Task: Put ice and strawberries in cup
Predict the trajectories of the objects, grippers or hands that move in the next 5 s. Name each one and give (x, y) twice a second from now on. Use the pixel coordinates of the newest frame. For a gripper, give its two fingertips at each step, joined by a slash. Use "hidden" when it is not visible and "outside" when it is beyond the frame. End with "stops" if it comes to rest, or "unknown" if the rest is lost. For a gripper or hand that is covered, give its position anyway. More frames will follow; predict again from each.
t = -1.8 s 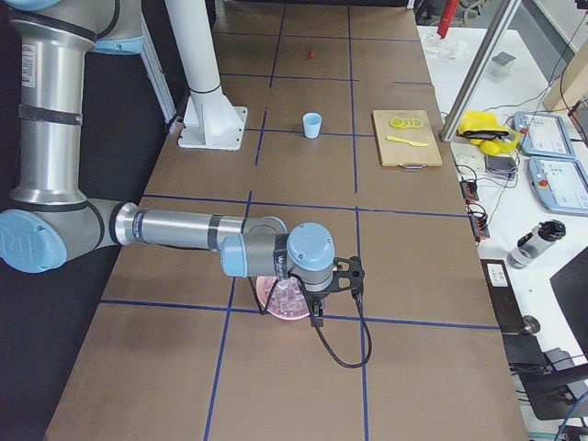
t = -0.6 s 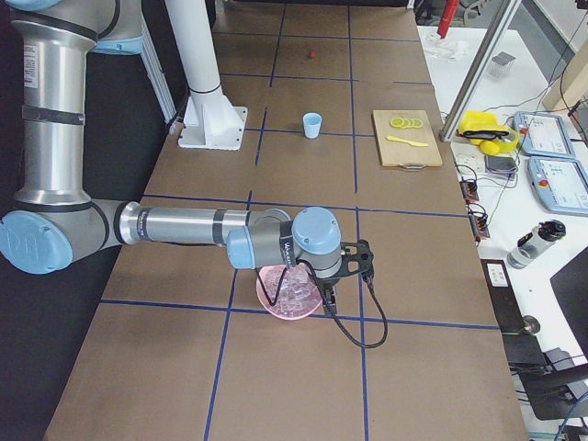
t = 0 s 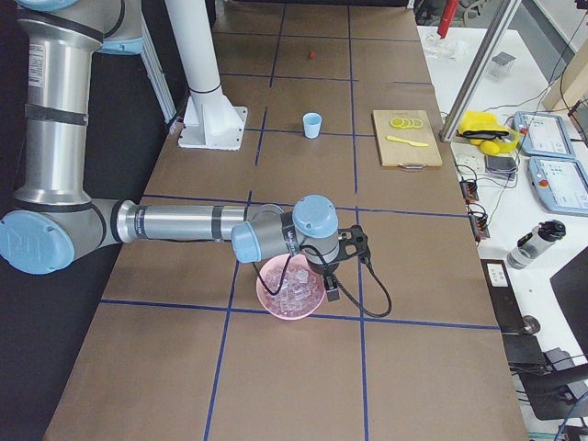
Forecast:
robot's right gripper: (323, 263)/(332, 294) (318, 254)/(329, 281) (309, 254)/(319, 276) (304, 262)/(312, 277) (301, 264)/(310, 278) (299, 268)/(307, 282) (298, 268)/(306, 282) (297, 269)/(304, 282) (297, 270)/(303, 281) (299, 272)/(302, 278) (302, 261)/(305, 267)

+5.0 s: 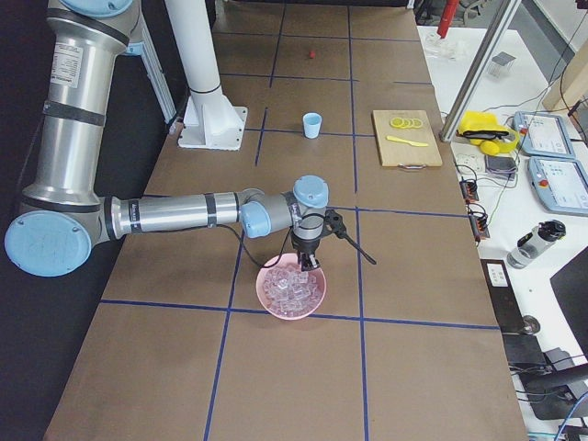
clear ice cube: (306, 269) (310, 219) (314, 169) (319, 118) (315, 114) hidden hidden hidden hidden hidden hidden
robot's right gripper: (301, 262)/(305, 267) (318, 212)/(321, 218) (329, 149)/(330, 153) (318, 114)/(319, 118) (314, 109)/(314, 113) (312, 109)/(312, 113) (312, 106)/(313, 115) (312, 101)/(314, 115) (320, 104)/(322, 118) (319, 129)/(325, 143) (315, 170)/(326, 185)

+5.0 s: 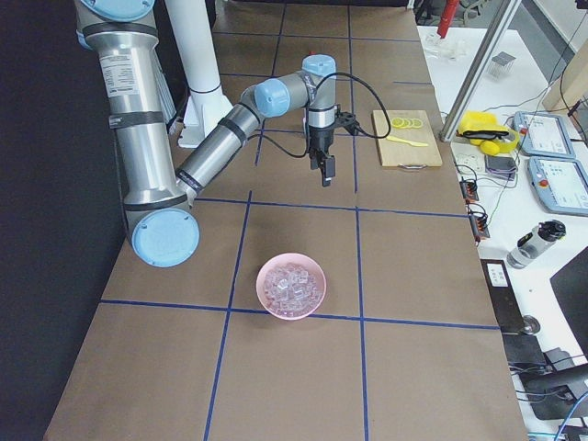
clear ice cube: (285, 291) (285, 291) (285, 291) (285, 291) (285, 291) (285, 291) (285, 291) (285, 291) (285, 291) (285, 290) (289, 274)
robot's right gripper: (315, 169)/(326, 185) (301, 213)/(315, 232) (289, 247)/(302, 270) (286, 259)/(297, 279) (284, 269)/(293, 285) (281, 275)/(288, 287) (278, 280)/(285, 291) (277, 282)/(284, 293) (277, 282)/(283, 293) (278, 283)/(283, 291) (281, 276)/(284, 281)

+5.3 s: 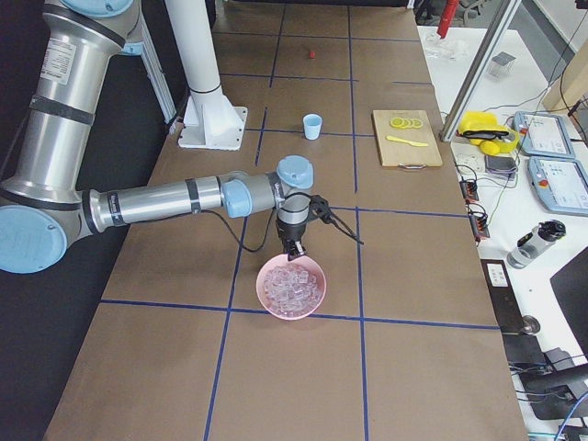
clear ice cube: (292, 259) (304, 205) (316, 150) (319, 121) (312, 117) (309, 115) (309, 116) hidden hidden hidden hidden
robot's right gripper: (287, 255)/(291, 261) (321, 198)/(324, 203) (328, 135)/(329, 140) (316, 112)/(316, 116) (310, 112)/(310, 116) (309, 112)/(309, 116) (309, 111)/(309, 116) (309, 109)/(309, 117) (313, 100)/(313, 115) (318, 96)/(318, 112) (317, 116)/(321, 132)

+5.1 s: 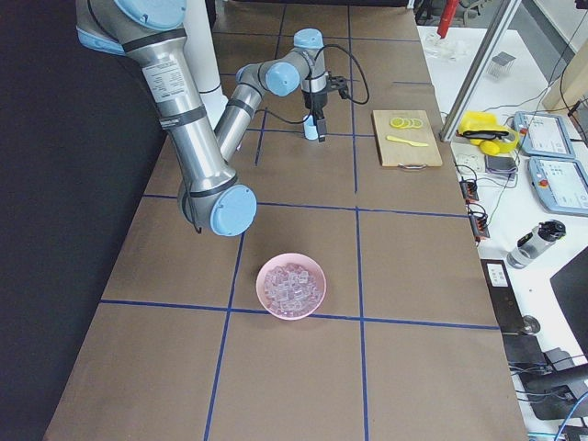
robot's right gripper: (317, 127)/(322, 143) (313, 179)/(324, 197) (301, 239)/(315, 262) (296, 267)/(309, 291) (295, 277)/(309, 298) (296, 282)/(307, 298) (296, 284)/(305, 298) (299, 287)/(307, 300) (299, 287)/(307, 301) (296, 289)/(304, 303) (294, 289)/(302, 303)

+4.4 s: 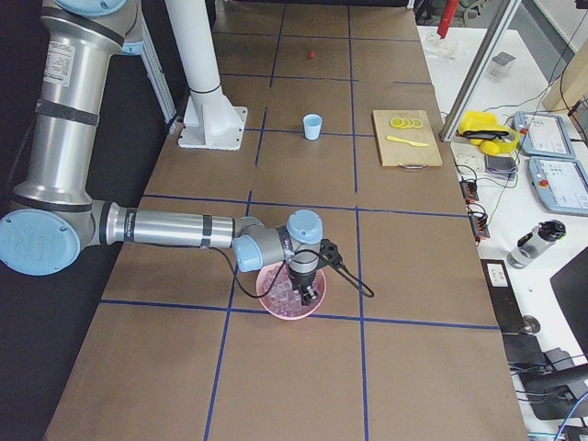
clear ice cube: (301, 302) (301, 302) (301, 302) (301, 302) (303, 283) (304, 261) (325, 198) (323, 146) (317, 125) (313, 117) hidden
robot's right gripper: (296, 289)/(305, 302) (294, 289)/(302, 303) (292, 289)/(300, 302) (292, 289)/(300, 302) (296, 290)/(300, 296) (299, 254)/(303, 259) (323, 191)/(326, 196) (323, 141)/(324, 146) (314, 118)/(314, 121) (312, 114)/(312, 117) (310, 113)/(310, 116)

